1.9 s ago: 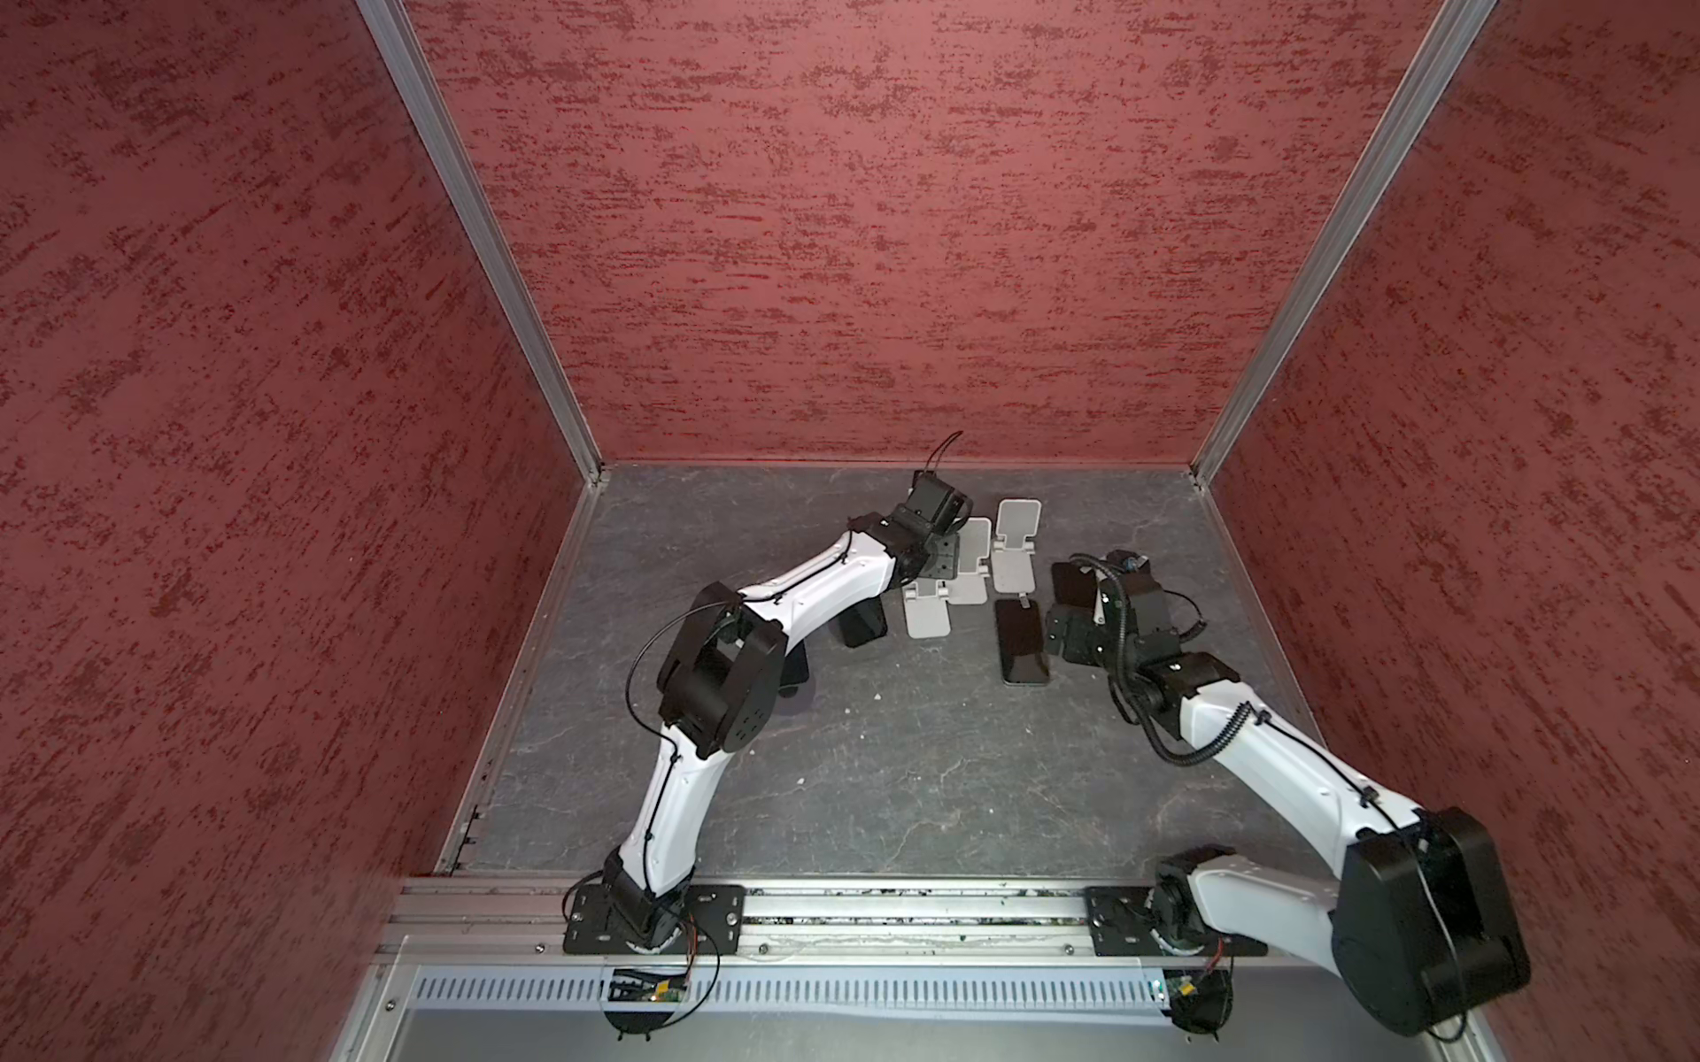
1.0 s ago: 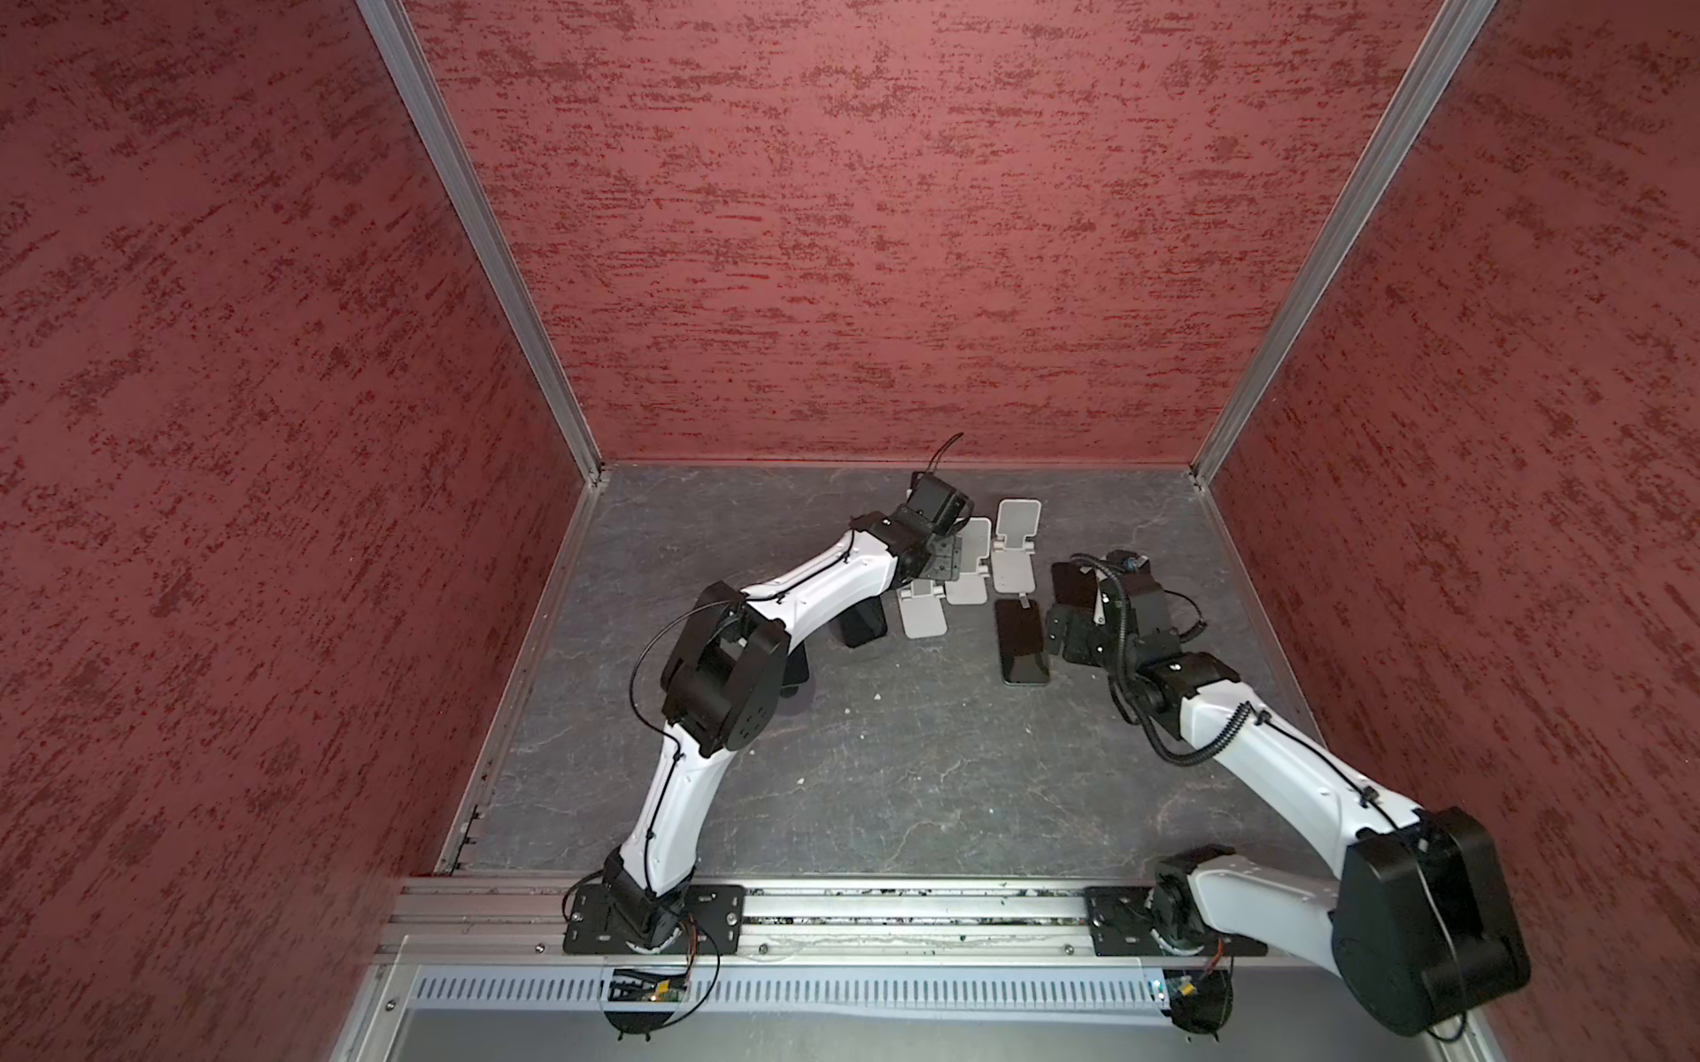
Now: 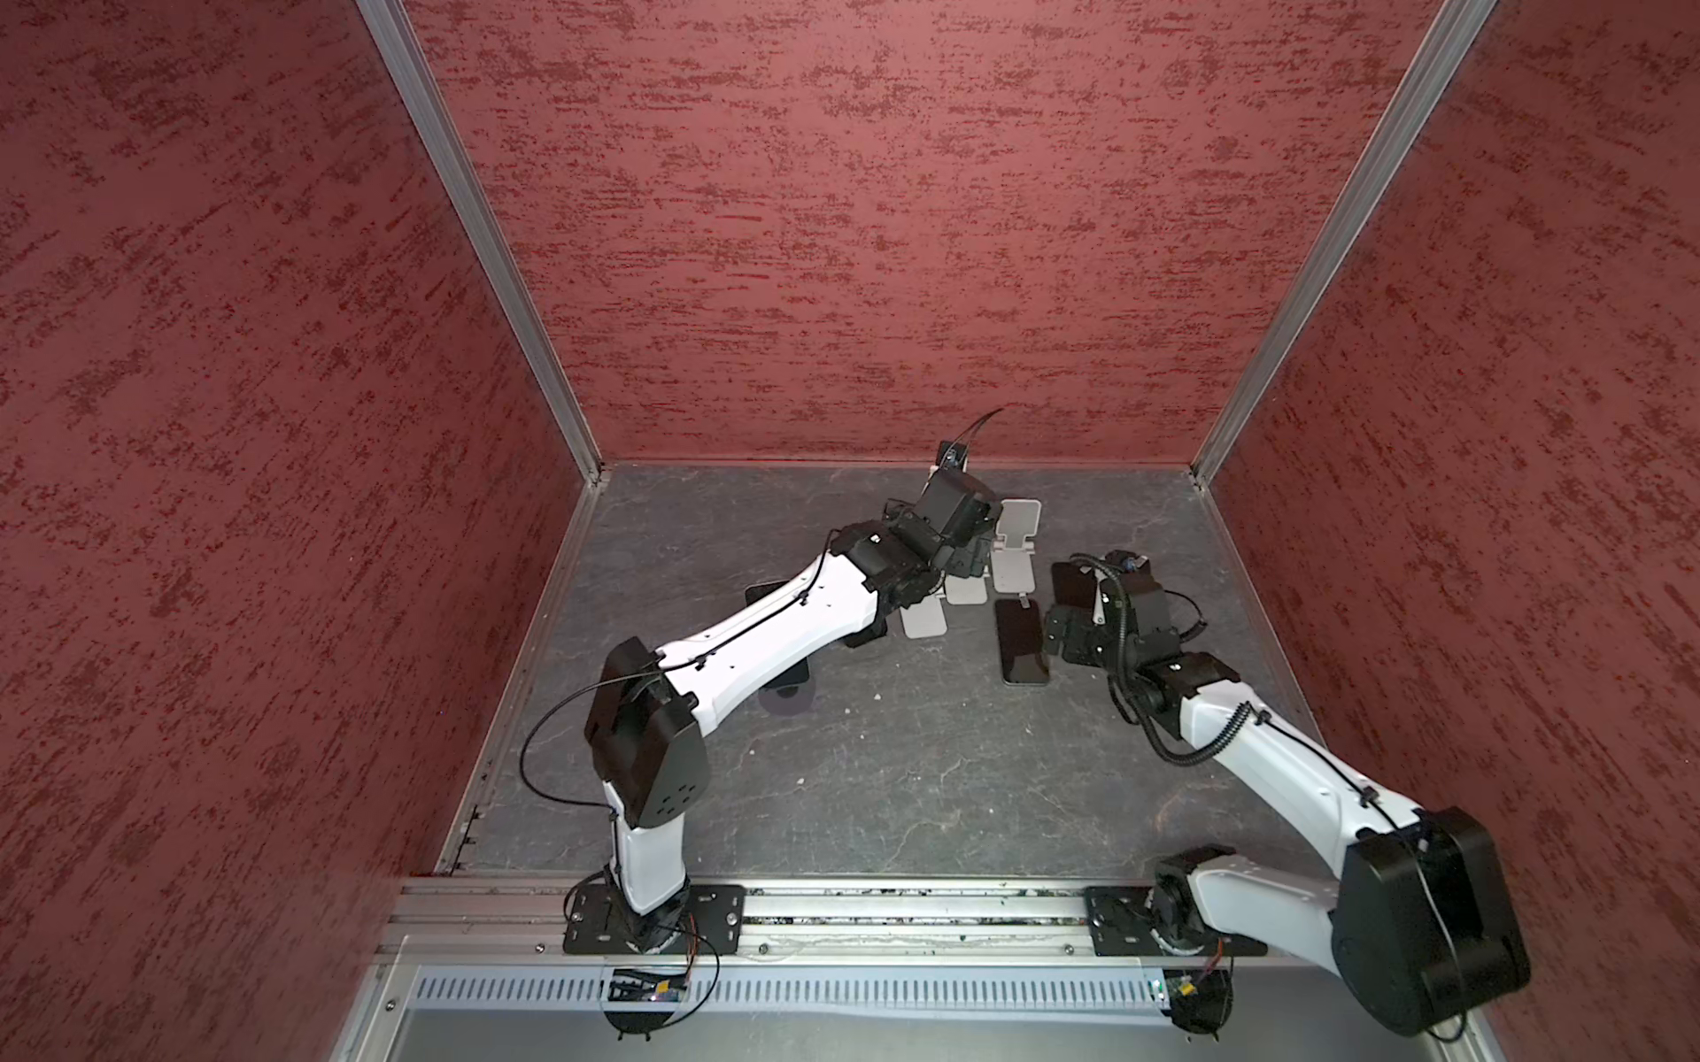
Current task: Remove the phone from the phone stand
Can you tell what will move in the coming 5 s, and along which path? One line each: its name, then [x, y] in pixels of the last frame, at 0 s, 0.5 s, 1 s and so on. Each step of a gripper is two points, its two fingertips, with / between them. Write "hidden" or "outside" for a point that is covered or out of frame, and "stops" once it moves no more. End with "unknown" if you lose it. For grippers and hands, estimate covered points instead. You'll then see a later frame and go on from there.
robot's left gripper: [910, 513]/[972, 529] [870, 571]/[935, 592] [839, 628]/[910, 650] [800, 645]/[876, 661] [777, 658]/[850, 671] [777, 656]/[850, 669] [769, 658]/[841, 670] stops
robot's right gripper: [1047, 617]/[1110, 626] [1036, 610]/[1096, 619] [1018, 582]/[1077, 591] [976, 574]/[1035, 577] [938, 582]/[998, 579] [901, 592]/[959, 583] [866, 598]/[921, 579] [846, 609]/[898, 584] [837, 608]/[887, 583] stops

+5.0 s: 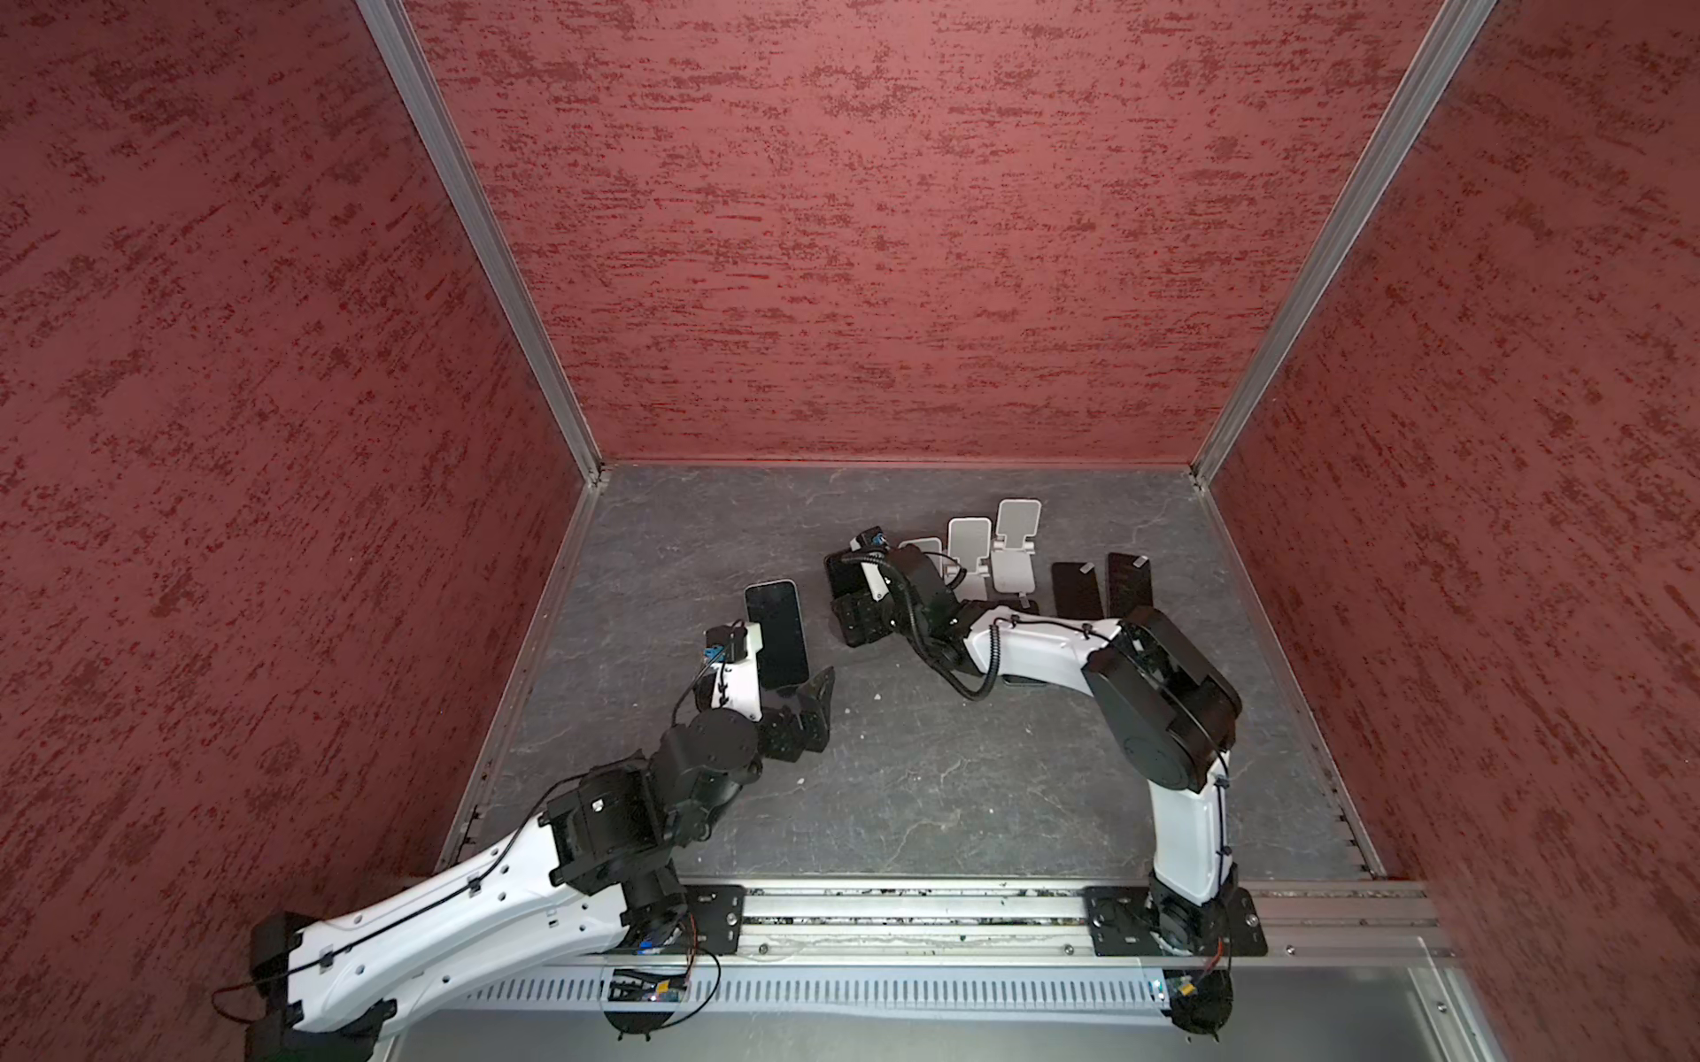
black smartphone: [855, 595] [855, 594] [855, 586] [861, 575] [883, 588] [915, 623] [941, 658] [952, 684] [957, 700] stops
robot's left gripper: [761, 663]/[833, 673] [763, 664]/[835, 673] [767, 664]/[838, 675] [768, 664]/[840, 675] [773, 662]/[845, 674] [785, 659]/[857, 673] [801, 658]/[873, 676] [809, 659]/[880, 678] stops
robot's right gripper: [833, 605]/[877, 584] [834, 605]/[871, 586] [834, 594]/[871, 575] [835, 578]/[874, 559] [861, 600]/[900, 581] [894, 635]/[934, 617] [918, 668]/[960, 654] [925, 692]/[967, 682] [930, 709]/[972, 699] [932, 712]/[975, 704] [945, 710]/[988, 706]

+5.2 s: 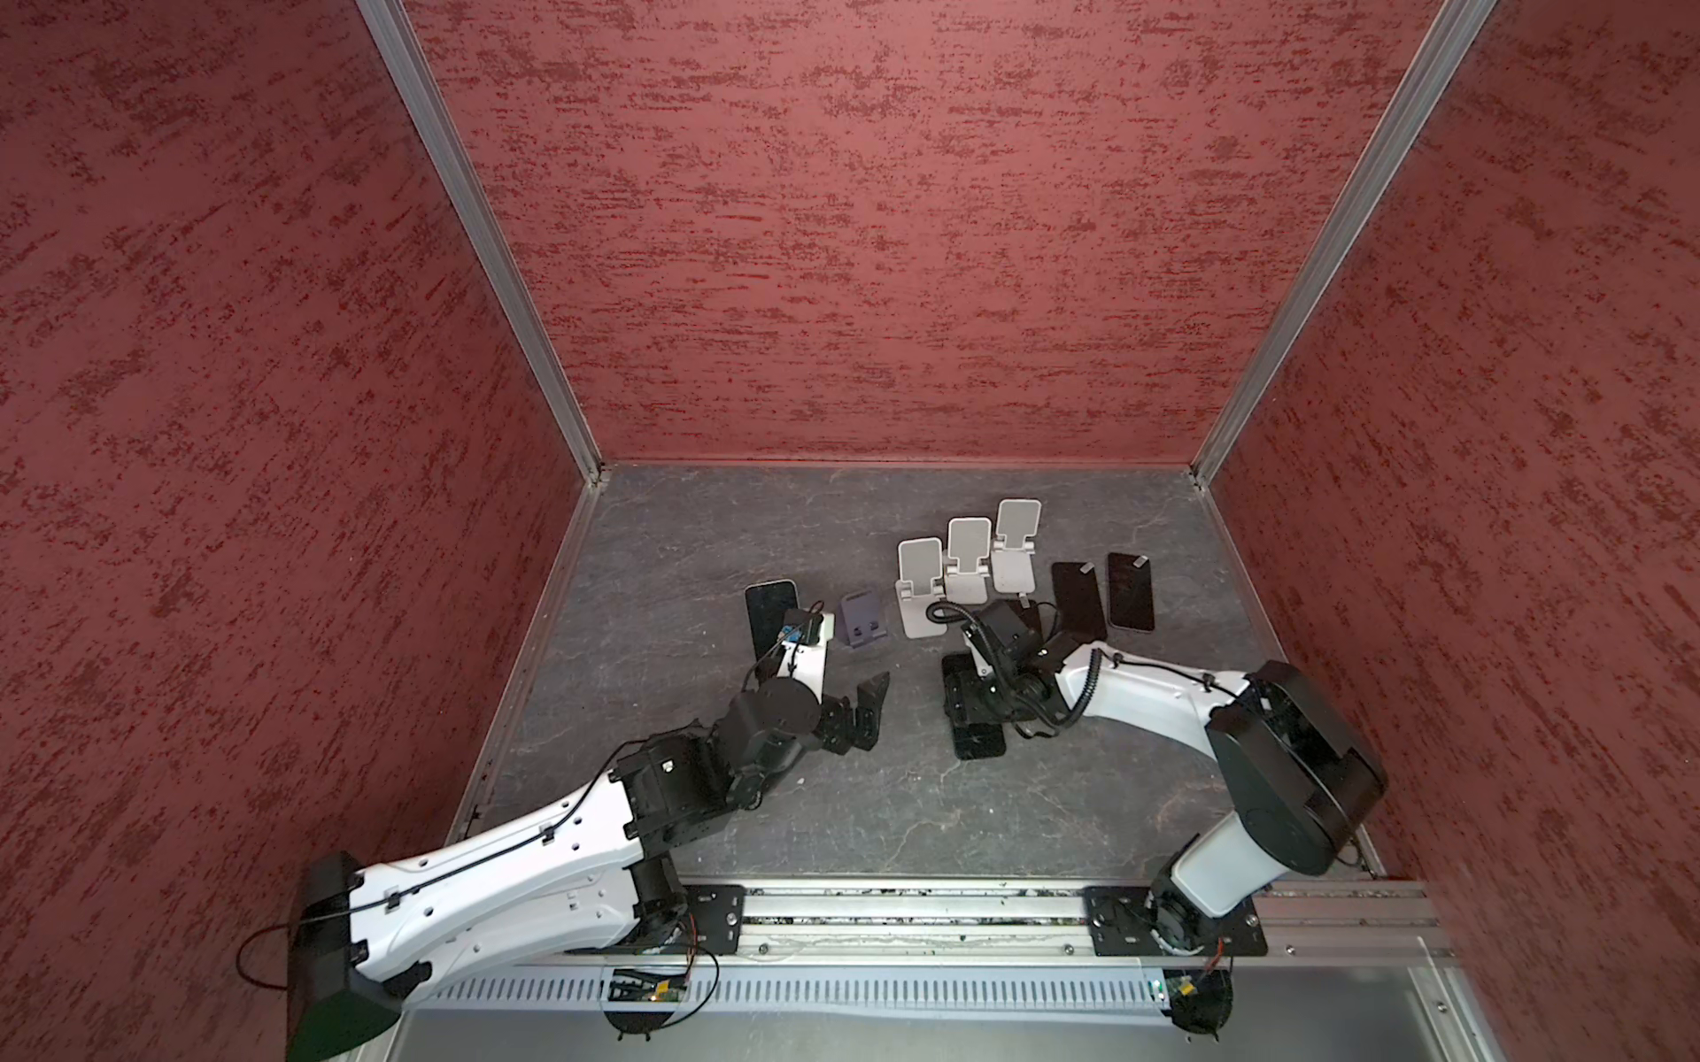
robot's left gripper: [817, 657]/[887, 678] [818, 658]/[888, 679] [817, 662]/[887, 683] [810, 665]/[879, 686] [808, 664]/[878, 685] [806, 664]/[875, 684] [798, 665]/[869, 684] [786, 660]/[859, 670] [756, 667]/[831, 664] [726, 671]/[801, 659] [717, 668]/[792, 655]
robot's right gripper: [947, 709]/[990, 705] [947, 702]/[991, 698] [956, 696]/[1001, 692] [955, 693]/[1001, 689] [951, 687]/[998, 683] [945, 684]/[997, 680] [935, 684]/[993, 678] [928, 645]/[986, 636] [924, 627]/[982, 617] [924, 624]/[982, 613] [930, 616]/[989, 605]

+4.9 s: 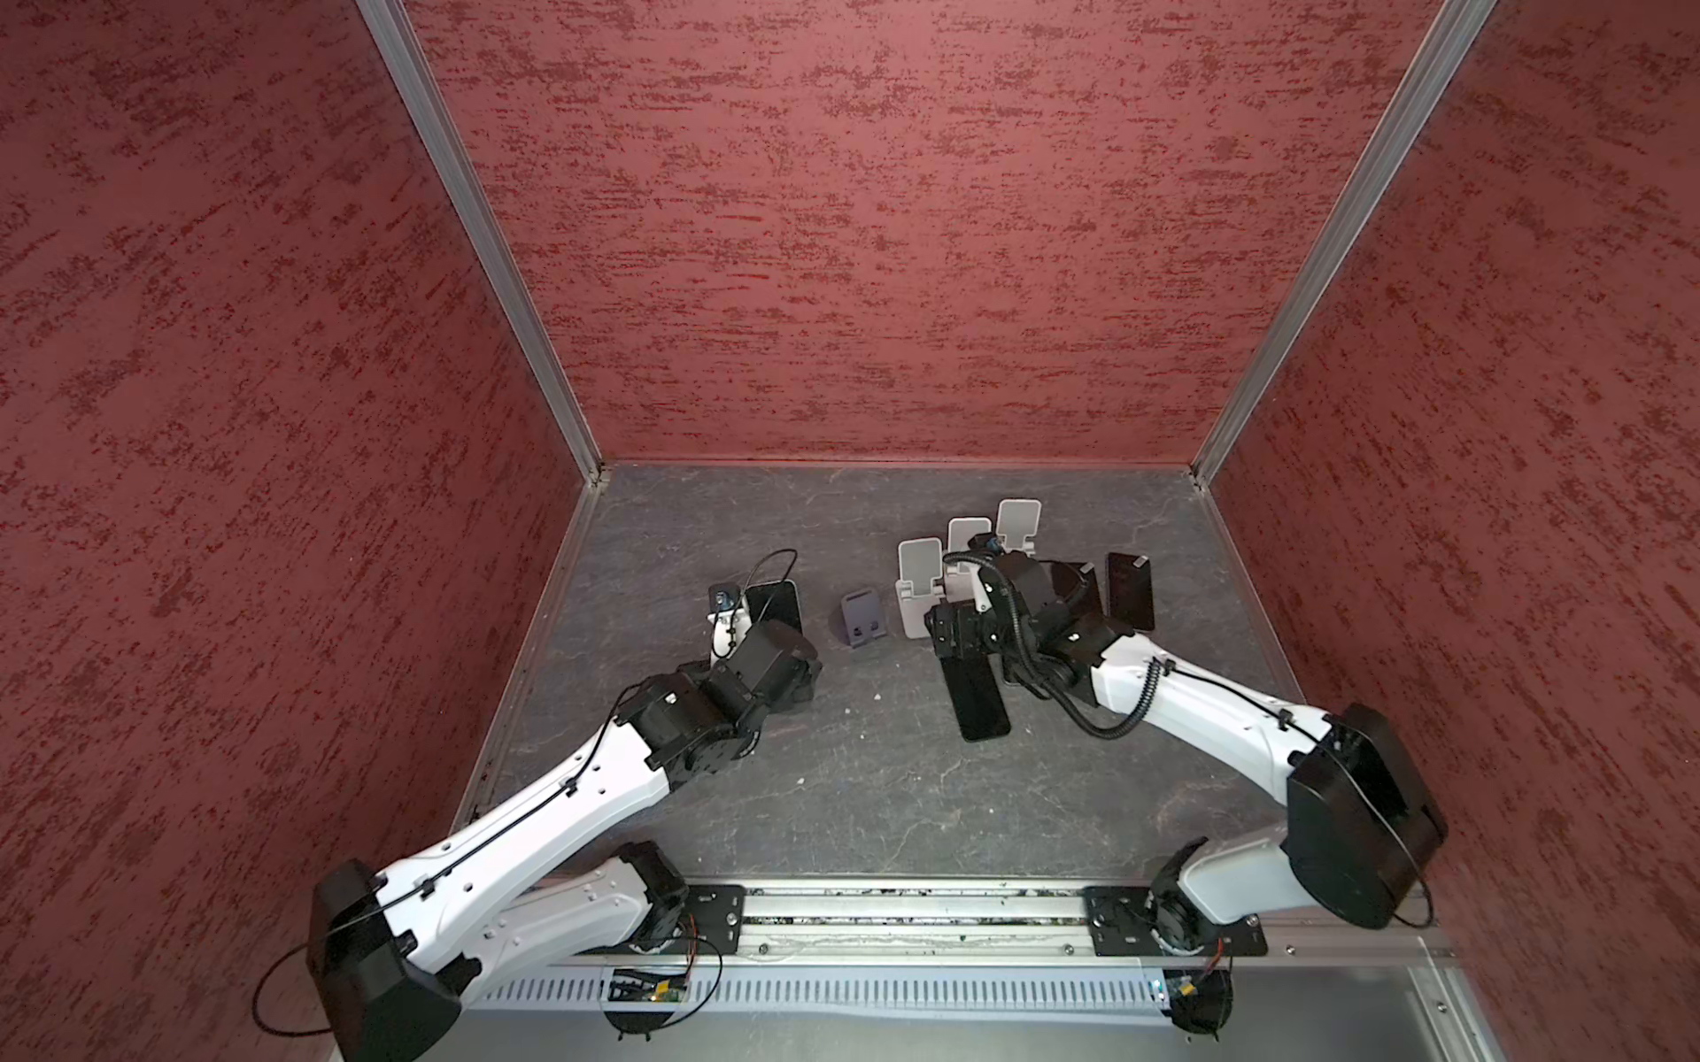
robot's left gripper: [715, 668]/[791, 655] [728, 657]/[802, 647] [736, 645]/[807, 637] [739, 642]/[808, 632] [746, 637]/[811, 628] [751, 633]/[811, 625] [755, 630]/[810, 623] [757, 629]/[807, 623] [756, 629]/[806, 624] [753, 630]/[804, 627] [766, 636]/[818, 636]

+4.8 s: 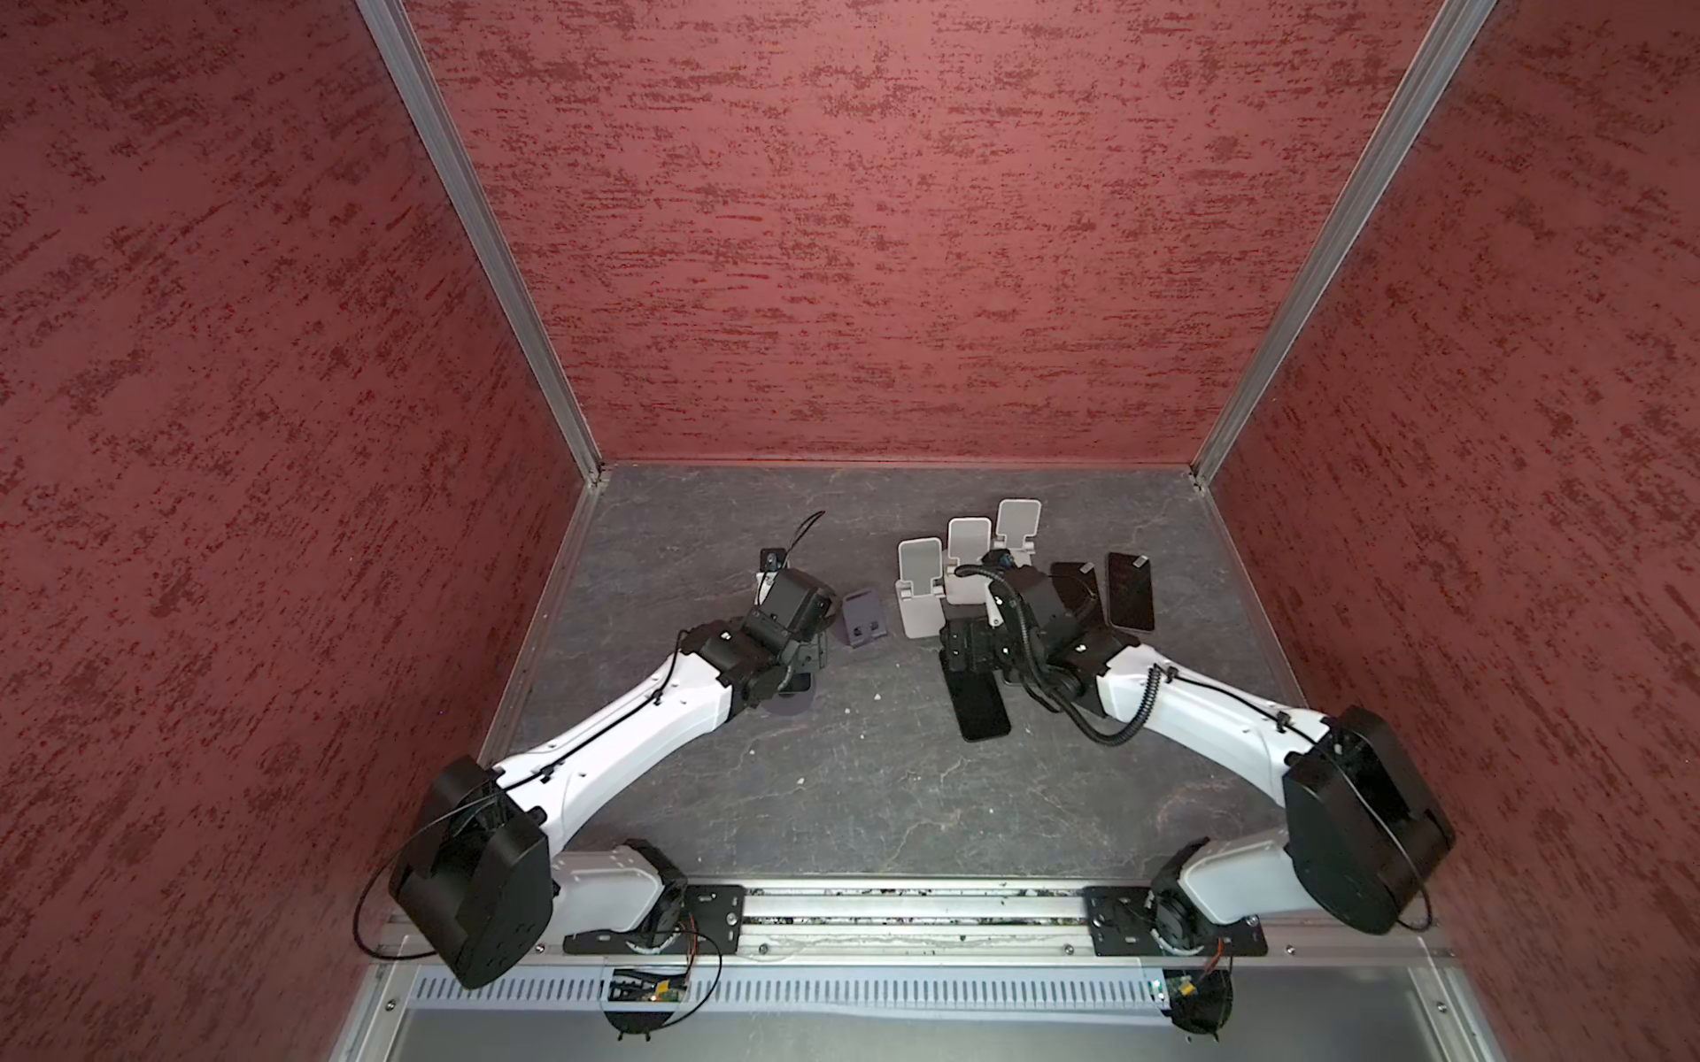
black smartphone with light rim: [784, 640] [799, 655] [823, 673] [852, 694] [875, 710] [897, 725] [915, 735] stops
robot's left gripper: [759, 632]/[811, 631] [775, 644]/[829, 645] [797, 656]/[852, 659] [829, 675]/[883, 678] [854, 692]/[908, 695] [871, 711]/[923, 712] [891, 723]/[942, 722] stops
robot's right gripper: [943, 633]/[1001, 624] [943, 632]/[1001, 623] [951, 623]/[1010, 616] [966, 609]/[1027, 604] [986, 609]/[1048, 607] [1005, 610]/[1068, 610] [1014, 610]/[1077, 612] stops

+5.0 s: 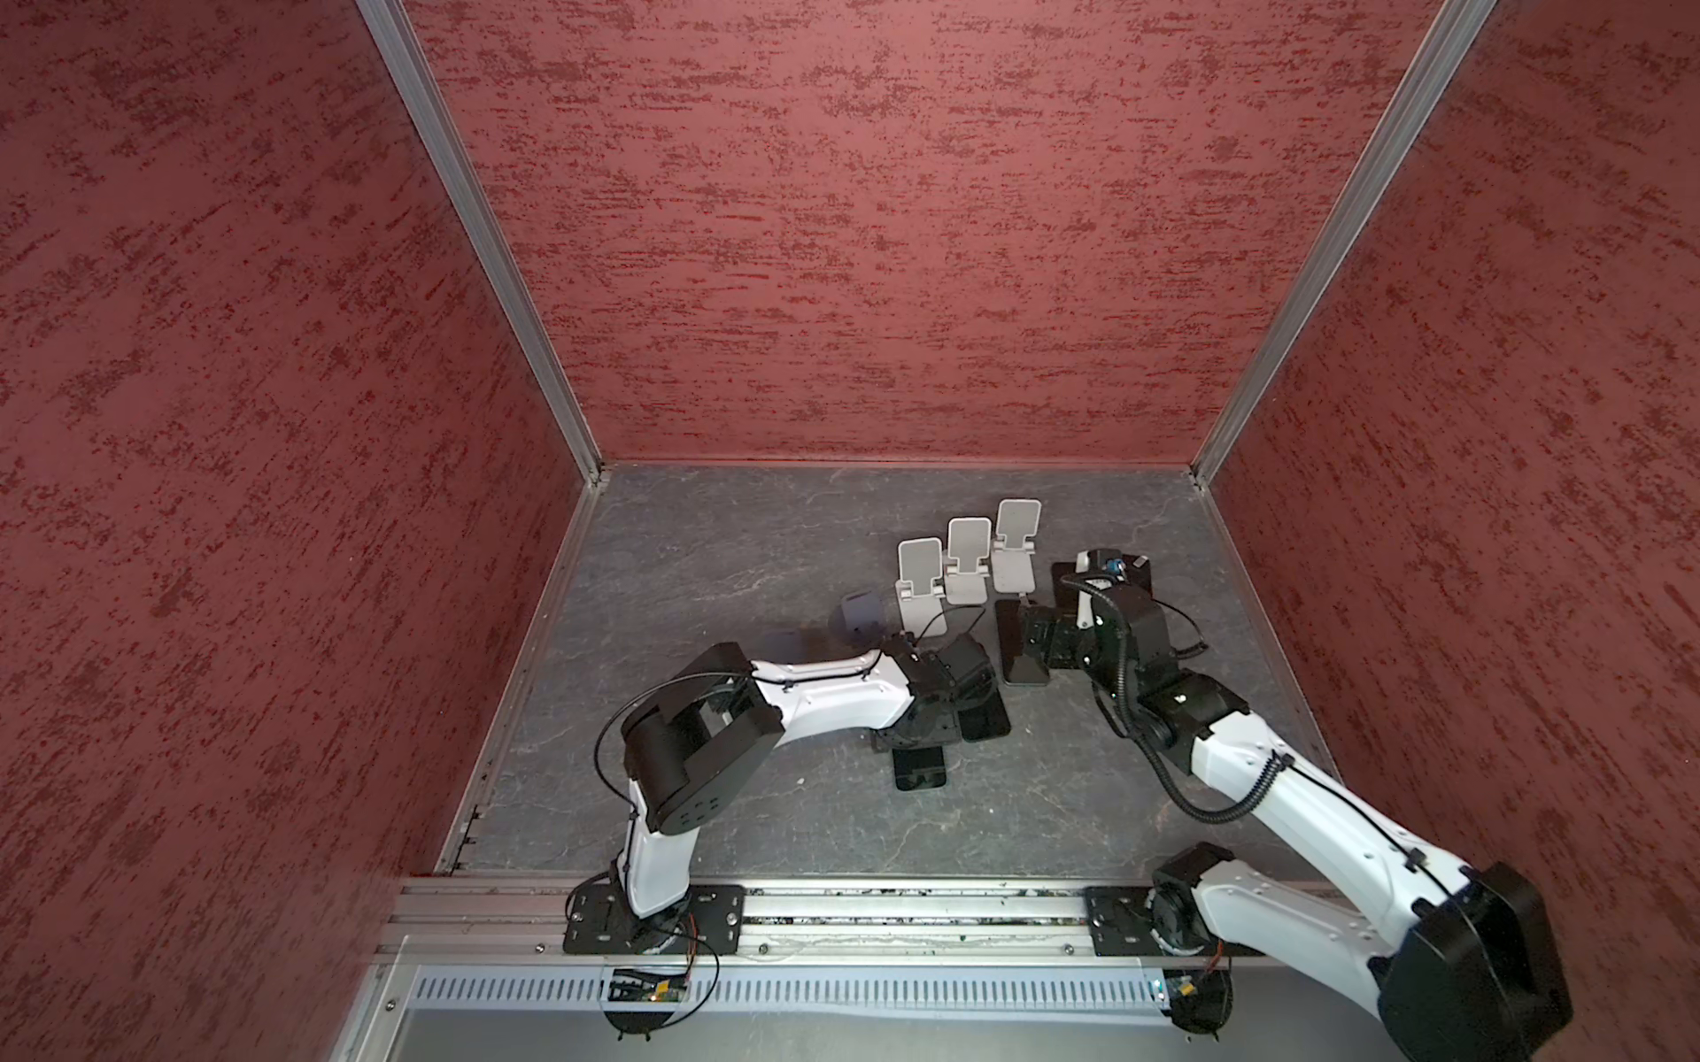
robot's left gripper: [890, 733]/[939, 727] [890, 732]/[938, 726] [890, 732]/[938, 726] [890, 732]/[939, 726] [888, 727]/[945, 721] [877, 721]/[942, 717] [888, 693]/[957, 700] [859, 672]/[932, 681] [776, 666]/[851, 660] [709, 685]/[783, 667] [630, 679]/[702, 648]
robot's right gripper: [1022, 609]/[1085, 611] [1022, 609]/[1085, 612] [1022, 608]/[1086, 611] [1027, 603]/[1091, 607] [1030, 606]/[1093, 610] [1030, 606]/[1094, 610] [1028, 609]/[1092, 613] [1028, 604]/[1093, 609] [1027, 602]/[1092, 607] [1030, 608]/[1095, 612] [1080, 588]/[1147, 600]

